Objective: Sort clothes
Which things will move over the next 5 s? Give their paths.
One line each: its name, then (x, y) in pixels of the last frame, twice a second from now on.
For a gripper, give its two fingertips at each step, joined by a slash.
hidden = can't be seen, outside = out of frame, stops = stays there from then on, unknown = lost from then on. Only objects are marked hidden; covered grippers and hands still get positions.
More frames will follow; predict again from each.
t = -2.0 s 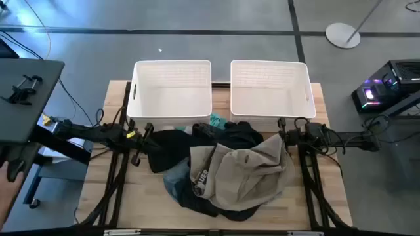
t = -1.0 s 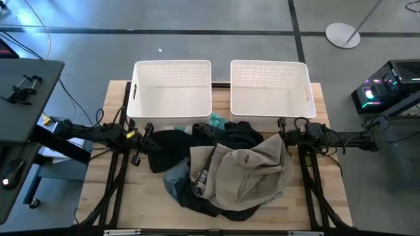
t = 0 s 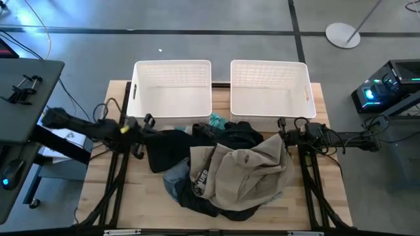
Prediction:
beige trousers: (243, 174) (243, 174) (243, 174) (242, 174) (242, 172) (227, 122) (206, 95) (184, 91) (175, 95) (175, 97) (177, 98)
robot's left gripper: (168, 137)/(168, 137) (204, 152)/(204, 152) (238, 157)/(237, 170) (232, 157)/(231, 168) (228, 160)/(228, 161) (222, 112)/(223, 113) (172, 43)/(173, 43) (172, 61)/(172, 62) (171, 76)/(171, 77) (174, 82)/(175, 82) (171, 89)/(173, 92)

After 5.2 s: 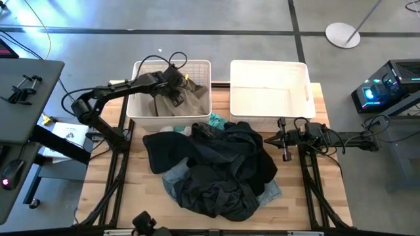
robot's left gripper: (171, 87)/(176, 93) (177, 75)/(183, 81) (187, 67)/(193, 75) (195, 95)/(198, 103) (195, 148)/(197, 154) (186, 160)/(187, 166) (190, 146)/(192, 151) (192, 135)/(194, 139) (192, 135)/(194, 140) (191, 142)/(192, 145) (187, 154)/(187, 154)
robot's right gripper: (264, 141)/(264, 141) (264, 141)/(264, 141) (264, 141)/(264, 141) (264, 141)/(264, 141) (264, 141)/(264, 141) (264, 141)/(264, 141) (264, 141)/(264, 141) (291, 124)/(291, 124) (263, 139)/(263, 139) (228, 177)/(226, 173) (216, 201)/(212, 187)

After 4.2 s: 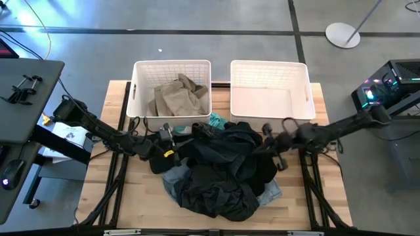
dark grey garment: (218, 192) (218, 193) (218, 194) (233, 169) (270, 106) (297, 60) (284, 78) (271, 96) (266, 103) stops
robot's left gripper: (192, 135)/(194, 140) (189, 146)/(189, 147) (187, 154)/(187, 154) (187, 154)/(187, 154) (186, 155)/(186, 155) (186, 156)/(186, 156) (187, 159)/(187, 159) (187, 160)/(187, 160) (187, 160)/(187, 160) (186, 165)/(186, 165) (186, 164)/(186, 164)
robot's right gripper: (251, 153)/(251, 153) (222, 192)/(218, 181) (215, 204)/(212, 191) (215, 195)/(215, 194) (257, 119)/(258, 118) (314, 40)/(315, 39) (260, 79)/(260, 78) (259, 94)/(262, 92) (260, 78)/(267, 73) (247, 159)/(247, 148) (230, 191)/(229, 181)

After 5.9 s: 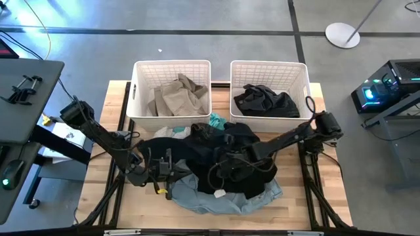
dark blue jeans: (203, 150) (206, 146) (217, 123) (217, 137) (217, 150) (217, 158) (216, 158) (215, 154) (244, 107) (287, 51) (297, 49)
black garment with white tag: (234, 172) (234, 172) (234, 172) (234, 172) (234, 172) (234, 172) (233, 174) (228, 179) stops
light blue jeans: (220, 182) (220, 182) (220, 182) (220, 182) (220, 182) (220, 182) (220, 183) (217, 188) stops
robot's left gripper: (192, 173)/(192, 173) (188, 191)/(188, 191) (184, 198)/(184, 198) (185, 197)/(185, 197) (187, 193)/(187, 193) (188, 192)/(188, 192) (188, 192)/(188, 192) (188, 192)/(188, 192) (188, 192)/(188, 192) (190, 187)/(190, 188) (191, 182)/(191, 182)
robot's right gripper: (213, 156)/(215, 150) (209, 144)/(209, 144) (226, 99)/(226, 98) (231, 169)/(231, 169) (233, 171)/(235, 160) (223, 148)/(227, 135) (226, 157)/(230, 146) (216, 150)/(217, 148) (260, 80)/(262, 78) outside (330, 6)/(333, 5)

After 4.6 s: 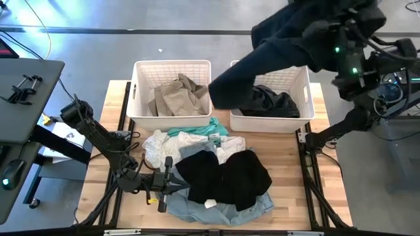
dark blue jeans: (293, 43) (298, 51) (269, 90) (268, 103) (267, 101) (266, 100) (266, 99) stops
robot's right gripper: outside (321, 13)/(325, 12) (271, 79)/(273, 78) (269, 106)/(270, 104) (265, 97)/(270, 93) (265, 89)/(272, 84) (257, 108)/(259, 107) (256, 97)/(259, 96) (258, 84)/(264, 80) (246, 135)/(250, 127) (233, 185)/(233, 177)

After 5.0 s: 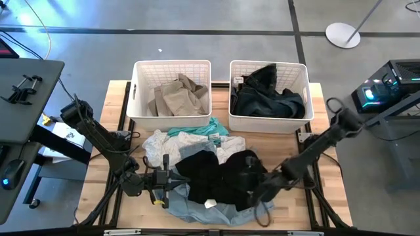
black garment with white tag: (225, 179) (225, 179) (224, 179) (221, 173) (251, 128) (272, 95) (261, 106) stops
robot's right gripper: (233, 185)/(233, 177) (224, 189)/(225, 178) (221, 184)/(221, 182) (228, 163)/(228, 163) (299, 80)/(299, 80) (310, 40)/(310, 40) (264, 76)/(264, 76) (262, 97)/(267, 94) (269, 67)/(276, 63) (253, 134)/(255, 127) (250, 156)/(252, 150)

